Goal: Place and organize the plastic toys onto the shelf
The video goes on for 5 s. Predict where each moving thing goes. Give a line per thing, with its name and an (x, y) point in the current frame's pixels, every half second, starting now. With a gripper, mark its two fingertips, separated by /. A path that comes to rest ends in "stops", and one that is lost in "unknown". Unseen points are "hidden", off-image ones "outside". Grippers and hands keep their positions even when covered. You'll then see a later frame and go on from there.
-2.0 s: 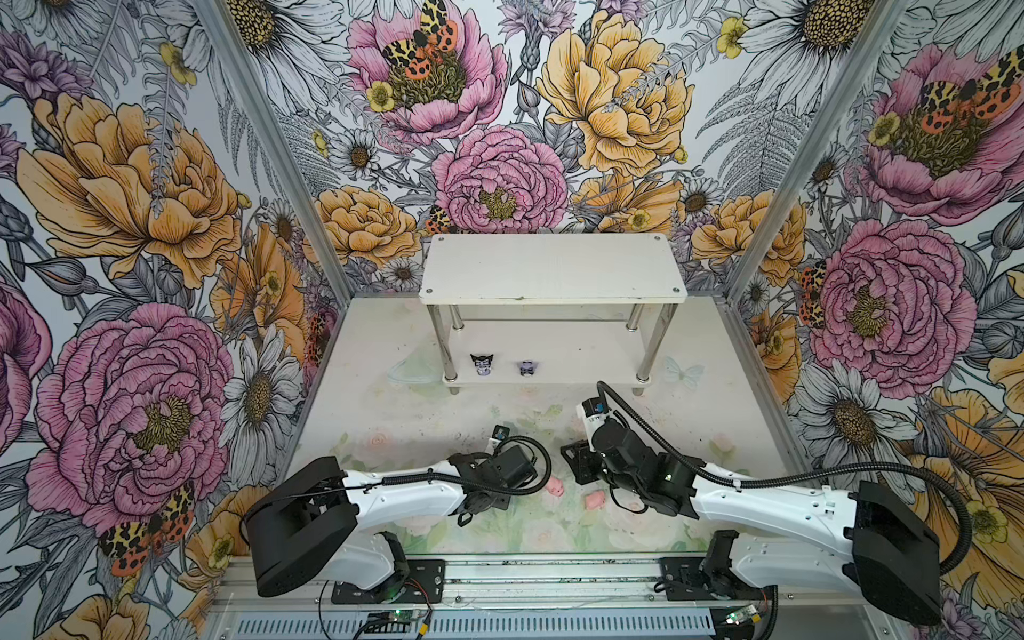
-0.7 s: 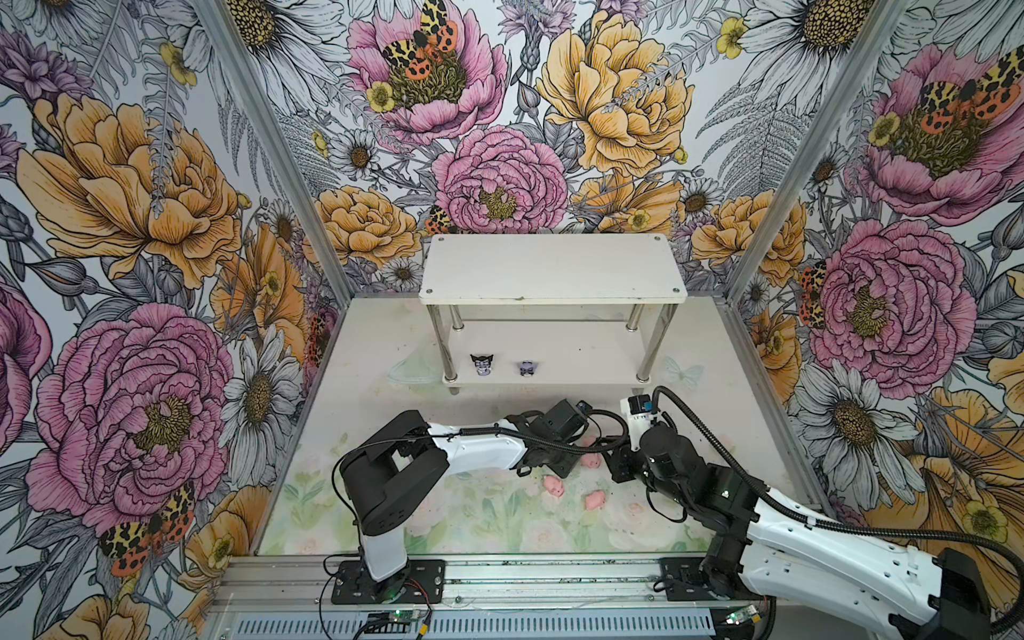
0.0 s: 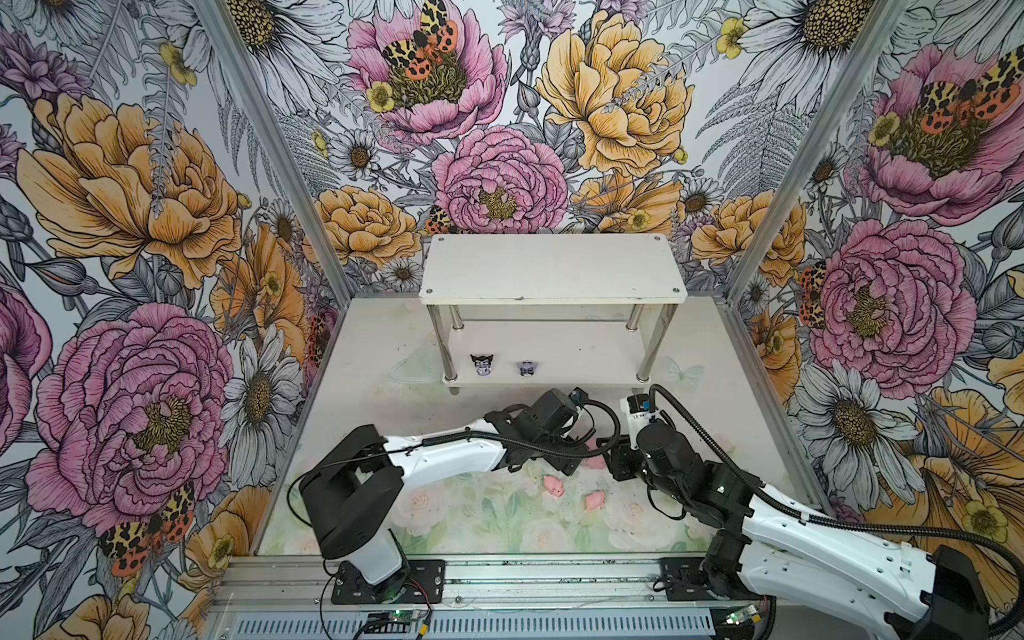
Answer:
robot's left gripper: (556, 430)/(585, 454) (495, 435)/(532, 452) (476, 439)/(513, 449) (464, 444)/(501, 448) (463, 447)/(500, 451) (461, 447)/(497, 450) (461, 448)/(495, 450) (443, 440)/(477, 440) (430, 447)/(464, 442) stops
robot's right gripper: (598, 442)/(611, 440) (562, 453)/(596, 437) (552, 456)/(578, 435) (556, 454)/(574, 441) (564, 443)/(576, 437) (575, 371)/(589, 370) (575, 379)/(588, 379) (577, 369)/(591, 369) (577, 367)/(591, 367) (572, 363)/(589, 363) (567, 366)/(593, 367)

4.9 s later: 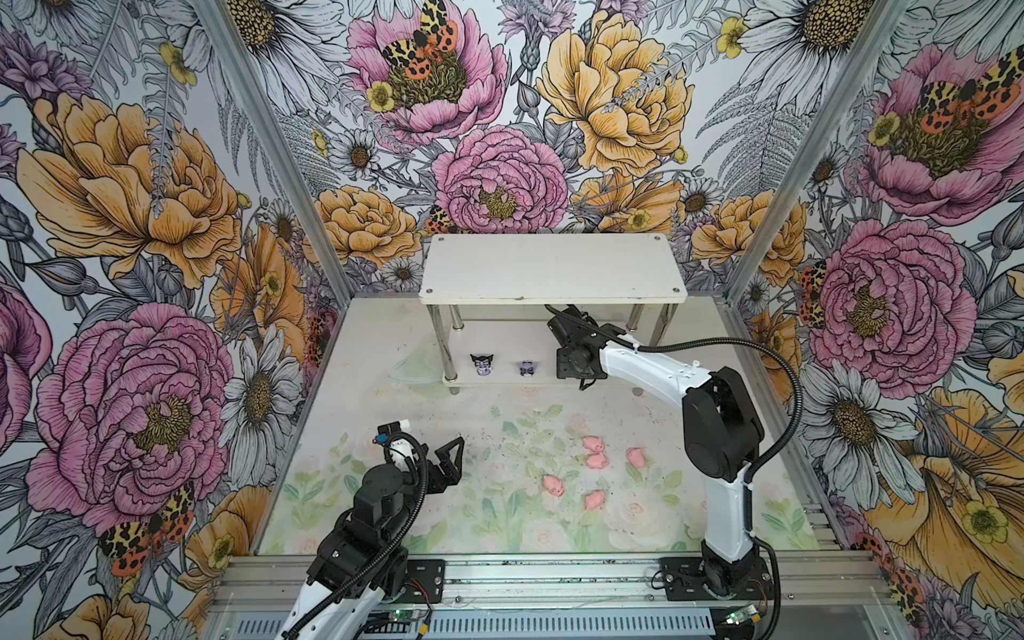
robot's left gripper: (427, 446)/(462, 441) (427, 446)/(461, 440) (427, 447)/(461, 441) (426, 447)/(460, 440) (426, 447)/(461, 441) (427, 447)/(461, 441) (427, 447)/(461, 441) (428, 448)/(462, 441) (432, 448)/(465, 443) (462, 461)/(492, 466) (493, 473)/(523, 484)
robot's right gripper: (567, 366)/(594, 367) (561, 369)/(587, 370) (561, 375)/(586, 377) (556, 374)/(581, 376) (551, 377)/(575, 379) (547, 372)/(571, 374) (540, 375)/(565, 377) (542, 382)/(562, 383) (557, 393)/(569, 392) (625, 455)/(643, 456) (618, 464)/(618, 464)

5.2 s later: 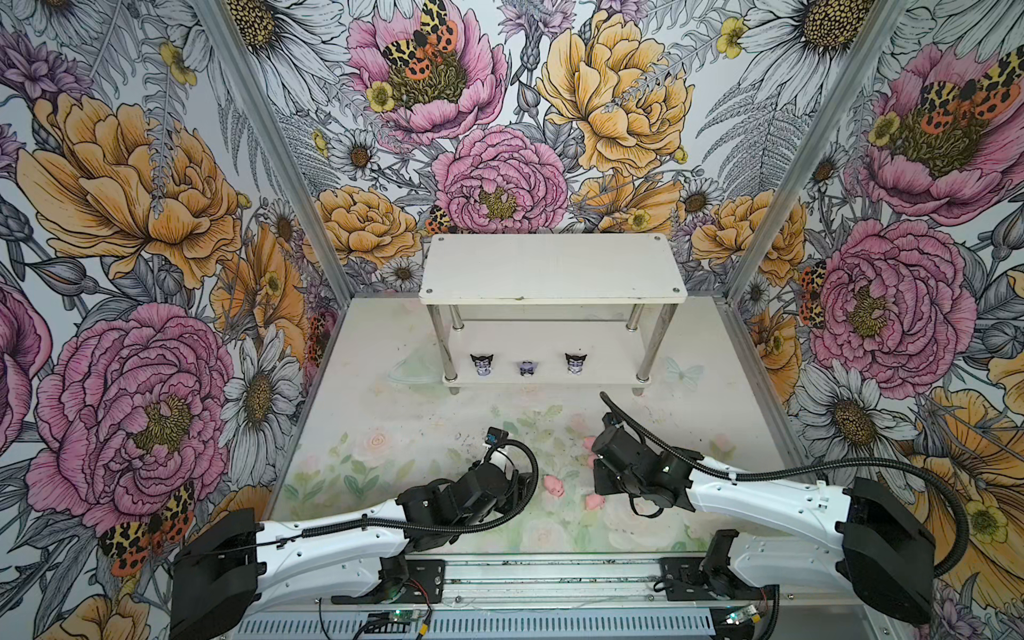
pink pig toy: (554, 485) (549, 482) (546, 477) (546, 474) (547, 471) (549, 470) (549, 472) hidden hidden (645, 306) hidden
robot's left gripper: (506, 467)/(533, 477) (495, 461)/(524, 468) (480, 454)/(508, 458) (479, 456)/(507, 459) (472, 455)/(499, 457) (473, 457)/(500, 458) (472, 457)/(500, 457) (471, 454)/(499, 454) (468, 451)/(497, 452) (469, 440)/(499, 444) (460, 437)/(490, 442)
robot's right gripper: (599, 472)/(600, 471) (546, 490)/(569, 479) (544, 477)/(565, 467) (543, 474)/(543, 474) (549, 460)/(549, 460) (559, 455)/(564, 454) (544, 482)/(567, 468) (544, 470)/(554, 465) (576, 422)/(583, 420) (646, 295)/(653, 295) (654, 272)/(660, 273)

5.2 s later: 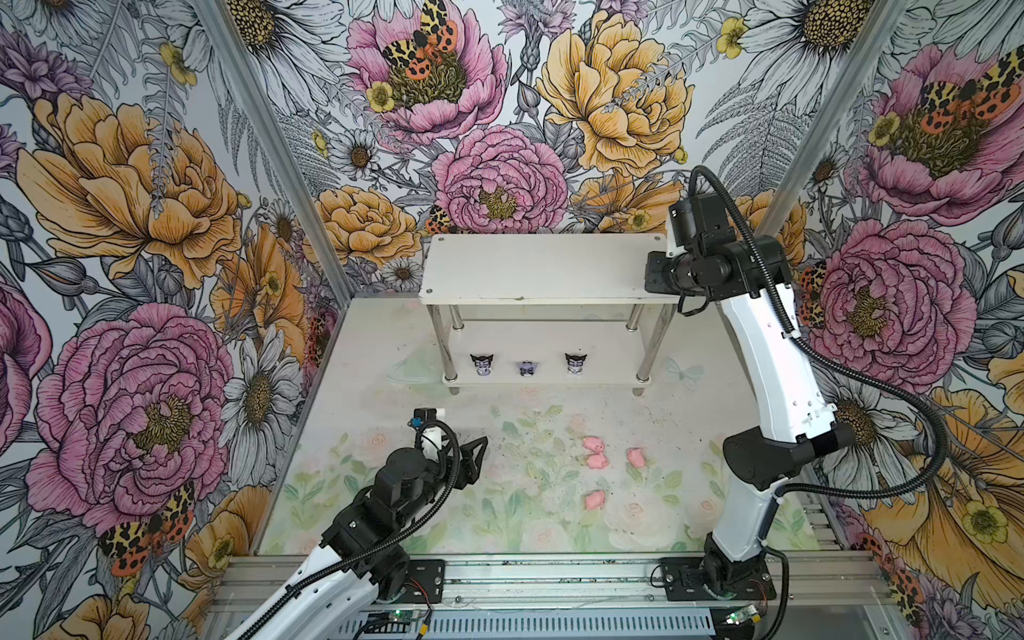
pink pig toy: (597, 461) (597, 461) (597, 461) (597, 461) (597, 461) (597, 461) (597, 461) hidden hidden hidden (627, 315)
robot's left gripper: (456, 436)/(486, 440) (437, 436)/(467, 439) (437, 438)/(469, 441) (435, 438)/(467, 440) (464, 451)/(488, 453) (501, 462)/(526, 468) (513, 459)/(540, 465) (513, 456)/(540, 463) (511, 454)/(538, 459) (502, 447)/(529, 451) (492, 448)/(519, 452)
robot's right gripper: (655, 276)/(661, 276) (647, 278)/(657, 279) (637, 277)/(662, 279) (654, 282)/(686, 284) (667, 418)/(686, 419) (616, 466)/(622, 466) (598, 472)/(619, 467) (586, 460)/(606, 455) (588, 455)/(597, 453) (604, 415)/(613, 414) (626, 288)/(634, 288)

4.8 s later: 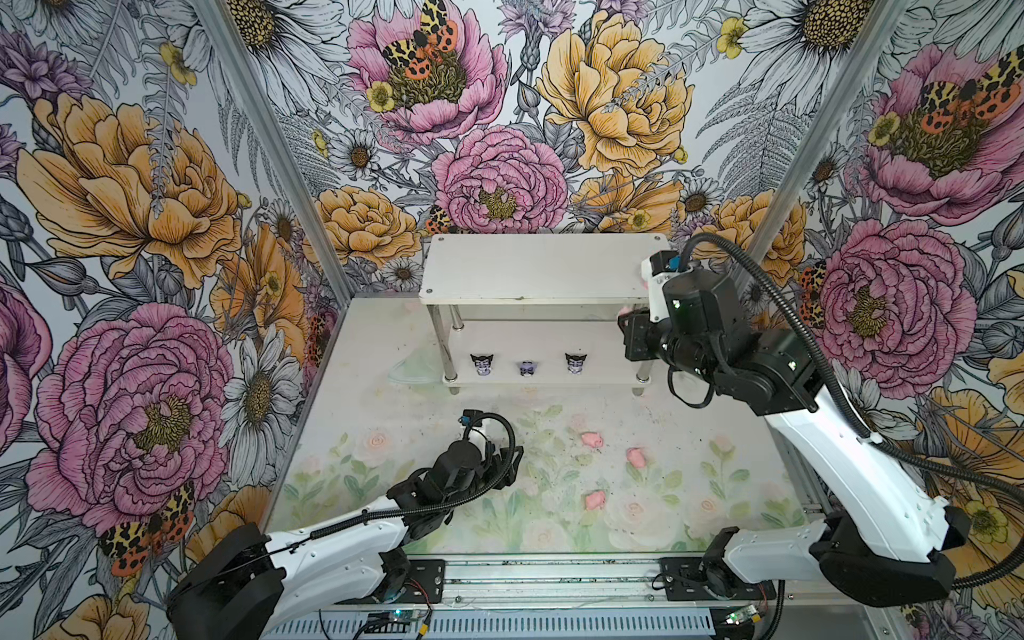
pink pig toy: (627, 315) hidden hidden hidden hidden hidden (611, 278) stops
robot's left gripper: (495, 447)/(522, 450) (481, 453)/(507, 455) (473, 460)/(500, 460) (473, 463)/(500, 463) (472, 460)/(500, 461) (471, 459)/(498, 459) (471, 460)/(500, 459) (505, 459)/(534, 463) (517, 459)/(545, 464) (515, 452)/(543, 456) (508, 453)/(536, 456)
robot's right gripper: (621, 319)/(629, 319) (610, 274)/(617, 274) (609, 274)/(617, 274) (603, 276)/(619, 276) (599, 276)/(623, 276) (601, 280)/(629, 280) (618, 356)/(643, 353) (612, 459)/(636, 453) (587, 454)/(612, 445) (585, 442)/(604, 436) (592, 437)/(598, 435)

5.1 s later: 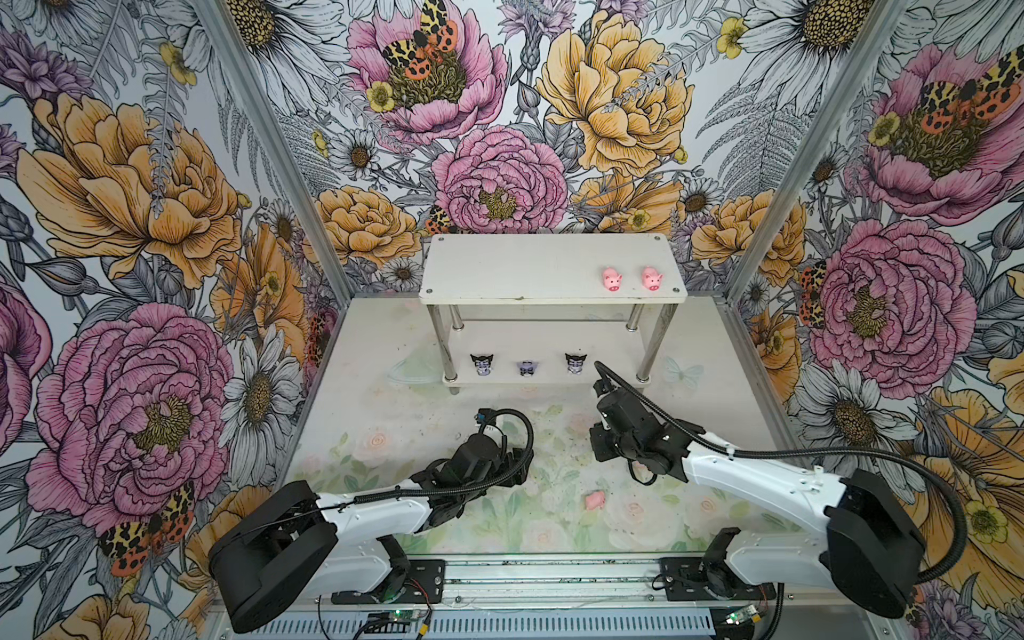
pink pig toy: hidden (608, 306) (573, 267) hidden hidden hidden hidden hidden hidden (566, 280) (566, 280)
robot's left gripper: (504, 451)/(532, 454) (493, 450)/(521, 452) (460, 450)/(487, 449) (449, 463)/(477, 461) (448, 465)/(478, 463) (448, 465)/(478, 463) (448, 465)/(478, 462) (448, 465)/(478, 462) (448, 465)/(478, 462) (447, 462)/(479, 461) (467, 454)/(499, 455)
robot's right gripper: (592, 434)/(598, 432) (601, 312)/(608, 311) (559, 268)/(565, 268) (568, 277)/(574, 276) (567, 278)/(575, 278) (560, 279)/(577, 278) (557, 278)/(576, 278) (555, 281)/(575, 281) (554, 282)/(577, 282) (562, 315)/(589, 311) (620, 419)/(646, 416)

